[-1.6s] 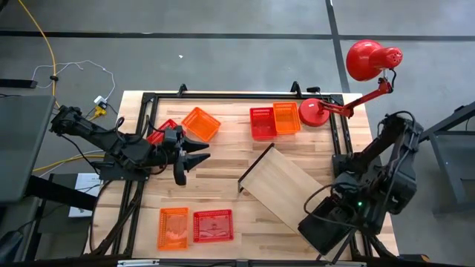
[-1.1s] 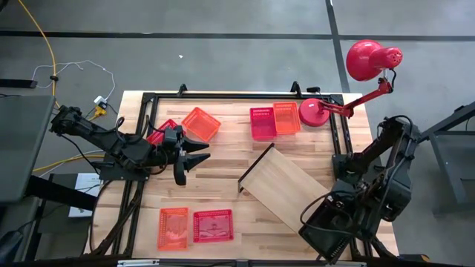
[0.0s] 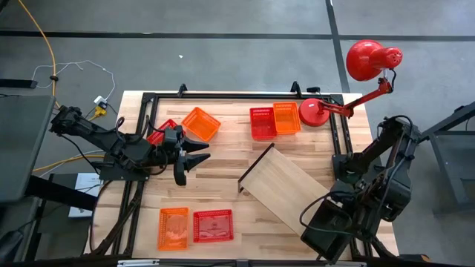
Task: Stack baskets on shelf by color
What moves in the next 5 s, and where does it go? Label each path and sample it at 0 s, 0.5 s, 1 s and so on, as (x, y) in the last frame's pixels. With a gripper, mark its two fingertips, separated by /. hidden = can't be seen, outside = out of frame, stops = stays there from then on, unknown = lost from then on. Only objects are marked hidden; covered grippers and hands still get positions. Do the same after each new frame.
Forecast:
robot's right gripper: (338, 216)/(343, 211) (330, 224)/(335, 215) (334, 219)/(335, 216) (332, 213)/(332, 213) (334, 214)/(334, 214) (307, 209)/(307, 209) (307, 205)/(307, 205) (321, 204)/(321, 204) (290, 222)/(290, 222) (293, 229)/(293, 229) (297, 225)/(297, 225)

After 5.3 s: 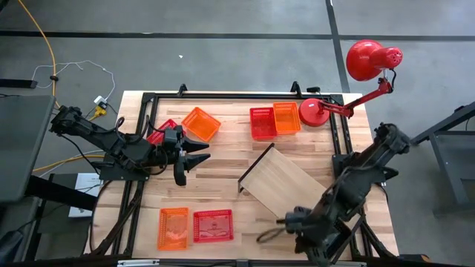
black tray: (325, 237) (326, 237) (327, 235) (329, 232) (332, 228) (334, 223) (335, 217) (335, 217) (336, 217) (336, 211) (335, 207)
wooden shelf: (301, 200) (301, 200) (301, 198) (301, 197) (300, 194) (299, 191) (298, 188) (298, 188) (298, 187) (298, 184) (298, 182)
robot's right gripper: (297, 253)/(297, 253) (292, 251)/(292, 251) (297, 247)/(297, 247) (307, 256)/(307, 256) (311, 251)/(311, 251) (315, 254)/(315, 254) (313, 247)/(313, 247) (322, 239)/(322, 239) (320, 247)/(320, 247) (325, 234)/(325, 234) (332, 231)/(332, 231)

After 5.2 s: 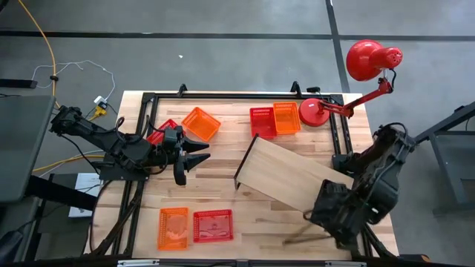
black tray: (335, 207) (332, 205) (330, 204) (331, 203) (331, 202) (333, 198) (335, 192) (335, 191) (334, 191) (333, 192) (331, 193)
robot's right gripper: (329, 222)/(329, 222) (324, 202)/(324, 202) (316, 190)/(316, 190) (311, 227)/(311, 227) (314, 225)/(314, 225) (319, 220)/(319, 220) (320, 214)/(320, 214) (324, 204)/(324, 204) (326, 203)/(326, 203) (321, 205)/(321, 205) (311, 203)/(311, 203)

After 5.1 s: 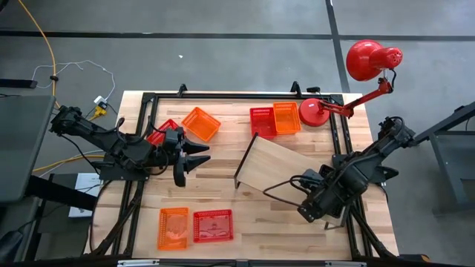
robot's left gripper: (209, 149)/(210, 157) (209, 149)/(210, 157) (209, 148)/(210, 157) (209, 149)/(210, 157) (209, 148)/(210, 156) (209, 148)/(210, 156) (209, 145)/(210, 153) (209, 145)/(210, 153) (210, 146)/(211, 154) (190, 130)/(196, 137) (166, 138)/(176, 144)
robot's right gripper: (311, 202)/(311, 202) (311, 192)/(311, 192) (296, 170)/(296, 170) (295, 170)/(295, 170) (308, 174)/(308, 174) (312, 184)/(312, 184) (305, 180)/(305, 180) (316, 179)/(316, 179) (300, 201)/(300, 201) (271, 166)/(271, 166) (260, 157)/(260, 157)

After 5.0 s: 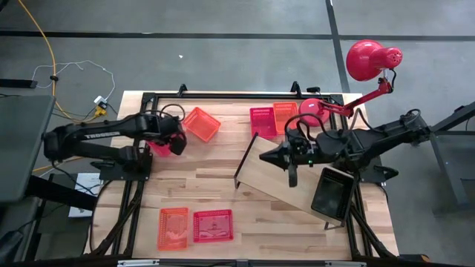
red plastic basket: (165, 138) (165, 138) (166, 140) (175, 139) (194, 136) (246, 165) (261, 163) (268, 168) (274, 173) (276, 176) (277, 178)
robot's left gripper: (166, 138)/(176, 144) (170, 140)/(179, 146) (171, 145)/(177, 148) (180, 141)/(180, 141) (201, 150)/(201, 150) (249, 181)/(249, 181) (264, 176)/(264, 176) (266, 171)/(268, 173) (264, 164)/(267, 173) (258, 150)/(258, 150) (257, 153)/(257, 153)
robot's right gripper: (260, 157)/(260, 157) (260, 156)/(260, 156) (260, 160)/(260, 160) (264, 161)/(264, 161) (272, 134)/(272, 134) (275, 125)/(275, 125) (277, 124)/(277, 124) stops

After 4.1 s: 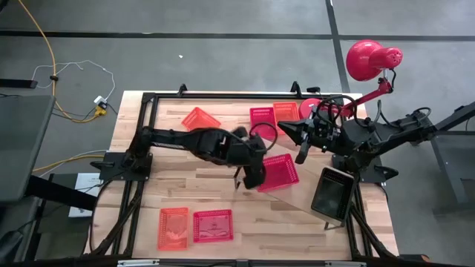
red plastic basket: (275, 174) (276, 176) (277, 179) (278, 182) (280, 184) (281, 185) (281, 185) (281, 185) (280, 183) (283, 179) (286, 177)
robot's left gripper: (257, 154)/(261, 163) (258, 152)/(258, 152) (257, 156)/(257, 156) (257, 173)/(257, 173) (269, 179)/(269, 179) (242, 129)/(242, 129) (212, 136)/(212, 136) (205, 133)/(205, 133) stops
robot's right gripper: (278, 123)/(278, 123) (279, 122)/(279, 122) (279, 122)/(279, 122) (281, 121)/(281, 121) (281, 121)/(281, 121) (271, 151)/(271, 151) (262, 192)/(262, 192) (259, 204)/(259, 204) (266, 201)/(266, 201) (268, 193)/(268, 193) (261, 191)/(261, 191)

